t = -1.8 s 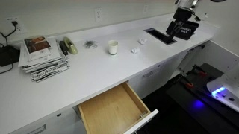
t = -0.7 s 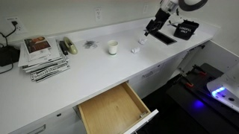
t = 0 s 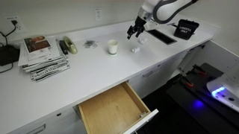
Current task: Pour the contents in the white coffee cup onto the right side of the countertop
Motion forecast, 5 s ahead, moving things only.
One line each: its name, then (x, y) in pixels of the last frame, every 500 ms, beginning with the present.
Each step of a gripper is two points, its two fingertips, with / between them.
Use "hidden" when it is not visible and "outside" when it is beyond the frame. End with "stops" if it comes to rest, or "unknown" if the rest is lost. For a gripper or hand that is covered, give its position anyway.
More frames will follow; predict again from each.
white paper coffee cup: (113, 47) (113, 47) (113, 47) (113, 47) (113, 47) (114, 48) (114, 47) (121, 43) (133, 38) (141, 34) (147, 31)
gripper: (136, 37)/(129, 39) (136, 36)/(129, 38) (135, 36)/(127, 38) (129, 38)/(121, 40) (124, 40)/(117, 43) (120, 43)/(117, 44) (117, 43)/(117, 44) (120, 40)/(119, 40) (134, 34)/(133, 34) (148, 28)/(148, 28) (152, 26)/(152, 26)

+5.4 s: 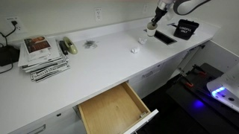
white paper coffee cup: (151, 29) (157, 32) (163, 35) (167, 37) hidden hidden hidden hidden hidden hidden hidden
gripper: (154, 25)/(153, 25) (162, 25)/(162, 25) (169, 29)/(169, 30) (170, 33)/(170, 33) (172, 31)/(172, 32) (169, 34)/(168, 34) (164, 37)/(164, 37) stops

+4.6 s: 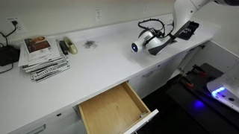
gripper: (163, 36)/(163, 37) (163, 36)/(163, 37) (163, 37)/(162, 37) (163, 36)/(163, 37) (163, 36)/(163, 36) (163, 36)/(163, 37) (164, 34)/(164, 34) (166, 34)/(166, 35) (170, 30)/(169, 31) (165, 29)/(165, 30) (163, 28)/(163, 28)

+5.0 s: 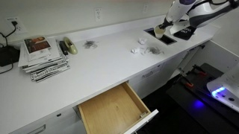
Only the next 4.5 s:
white paper coffee cup: (159, 32) (161, 31) (160, 31) (160, 32) (158, 33) (155, 35) stops
gripper: (163, 28)/(163, 28) (164, 27)/(164, 28) (168, 27)/(168, 27) (165, 28)/(165, 28) (161, 30)/(161, 30) (159, 32)/(159, 32) (159, 33)/(157, 33) (163, 31)/(157, 30) (171, 24)/(162, 23) (177, 17)/(168, 17)

